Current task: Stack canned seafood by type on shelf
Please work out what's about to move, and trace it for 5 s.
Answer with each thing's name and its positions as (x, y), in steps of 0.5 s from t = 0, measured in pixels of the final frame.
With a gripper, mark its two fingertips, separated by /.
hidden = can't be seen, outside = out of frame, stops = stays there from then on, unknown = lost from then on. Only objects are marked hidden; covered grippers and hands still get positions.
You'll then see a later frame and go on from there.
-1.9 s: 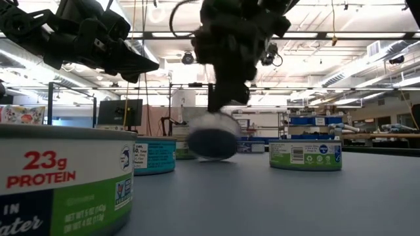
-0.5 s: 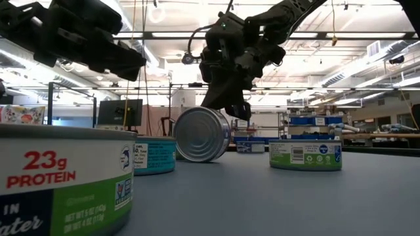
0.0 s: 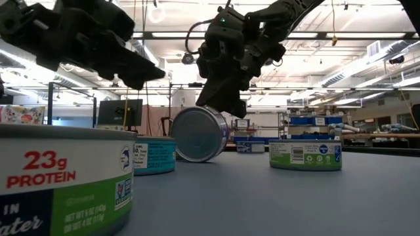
silver can with blue and white label: (199, 134) (201, 134) (202, 134) (202, 134) (202, 134) (201, 126) (194, 110) (162, 92) (144, 104) (139, 124) (144, 128)
robot's left gripper: (165, 75)/(157, 68) (181, 83)/(171, 74) (183, 88)/(172, 80) (199, 106)/(193, 104) (202, 119)/(195, 120) (201, 122)/(195, 122) (192, 98)/(189, 100) (159, 74)/(159, 80) (142, 98)/(143, 106) (142, 117)/(143, 124) (149, 118)/(150, 128)
robot's right gripper: (199, 106)/(202, 117) (194, 102)/(198, 114) (194, 102)/(197, 114) (193, 99)/(196, 112) (207, 82)/(208, 96) (211, 73)/(212, 86) (213, 66)/(212, 81) (214, 61)/(215, 73) (214, 65)/(215, 75) stops

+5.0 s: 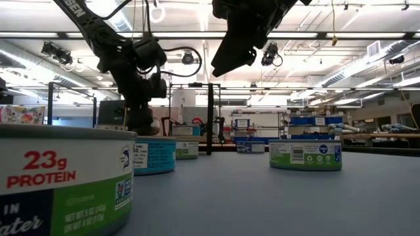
robot's left gripper: (149, 118)/(150, 128) (146, 119)/(147, 129) (144, 119)/(146, 128) (144, 109)/(144, 111) (131, 109)/(131, 109) (129, 108)/(129, 108) (111, 109)/(111, 109) (73, 117)/(72, 117) (73, 135)/(67, 138) (74, 143)/(72, 146) (79, 137)/(79, 137)
robot's right gripper: (214, 65)/(215, 74) (214, 65)/(215, 74) (214, 65)/(215, 75) (229, 77)/(227, 80) (229, 108)/(229, 108) (237, 118)/(237, 118) stops

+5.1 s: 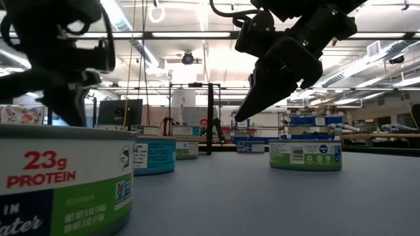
teal can with yellow logo: hidden (116, 112) (136, 100) (155, 102) (170, 109) (183, 122) (182, 127) stops
robot's left gripper: (84, 132)/(84, 132) (113, 98)/(113, 98) (131, 80)/(131, 80) (158, 91)/(158, 91) (171, 100)/(171, 100) (184, 117)/(184, 117) (185, 121)/(185, 121) (186, 122)/(186, 122) (184, 121)/(184, 123) (176, 103)/(177, 103) (167, 88)/(167, 88)
robot's right gripper: (238, 119)/(237, 119) (238, 120)/(237, 120) (231, 109)/(229, 108) (222, 98)/(220, 96) (221, 100)/(220, 98) (222, 101)/(220, 99) (225, 105)/(223, 102) (226, 105)/(224, 103) (226, 105)/(224, 103) (228, 108)/(226, 105) (234, 113)/(234, 113)

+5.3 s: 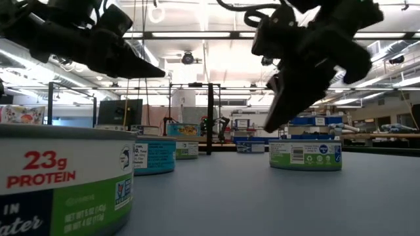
green and white tuna can: (305, 155) (305, 155) (305, 155) (305, 155) (305, 155) (300, 155) (294, 154) (288, 154) (287, 154) stops
robot's right gripper: (268, 130)/(268, 130) (382, 121)/(371, 128) (402, 132)/(378, 141) (340, 133)/(324, 130) (346, 139)/(328, 133) (344, 150)/(329, 143) (313, 144)/(309, 142) (301, 133)/(300, 133) (291, 119)/(290, 118) (307, 134)/(296, 131) (317, 150)/(308, 146)

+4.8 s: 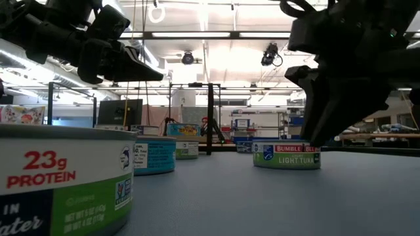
green and white tuna can: (287, 154) (282, 149) (268, 138) (255, 135) (265, 153) (266, 153) (267, 153) (270, 153) stops
robot's right gripper: (315, 146)/(305, 142) (303, 144)/(302, 144) (273, 113)/(273, 113) (245, 94)/(245, 95) (254, 119)/(254, 119) (278, 133)/(271, 133) (293, 148)/(285, 143) (282, 142)/(281, 141) (265, 123)/(264, 124) (254, 107)/(250, 110) (246, 95)/(244, 97)

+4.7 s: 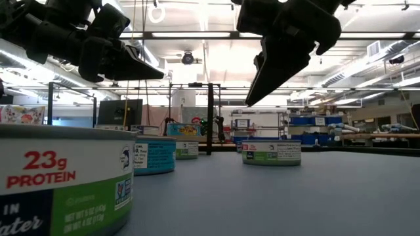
green and white tuna can: (272, 153) (272, 153) (272, 153) (272, 153) (270, 153) (267, 152) (264, 152) (260, 152) (250, 145) (237, 134) (224, 127)
robot's left gripper: (163, 75)/(162, 75) (163, 75)/(163, 75) (163, 76)/(162, 76) (163, 75)/(163, 76) (162, 76)/(162, 76) (162, 71)/(162, 71) (161, 70)/(161, 70) (162, 70)/(161, 70) (162, 69)/(161, 69) (162, 70)/(162, 70) (159, 67)/(158, 67)
robot's right gripper: (251, 102)/(248, 104) (246, 93)/(243, 96) (279, 131)/(271, 129) (274, 127)/(264, 122) (288, 143)/(274, 135) (276, 142)/(264, 135) (282, 153)/(271, 146) (271, 149)/(267, 146) (266, 141)/(266, 141) (238, 108)/(238, 108) (221, 94)/(221, 94)

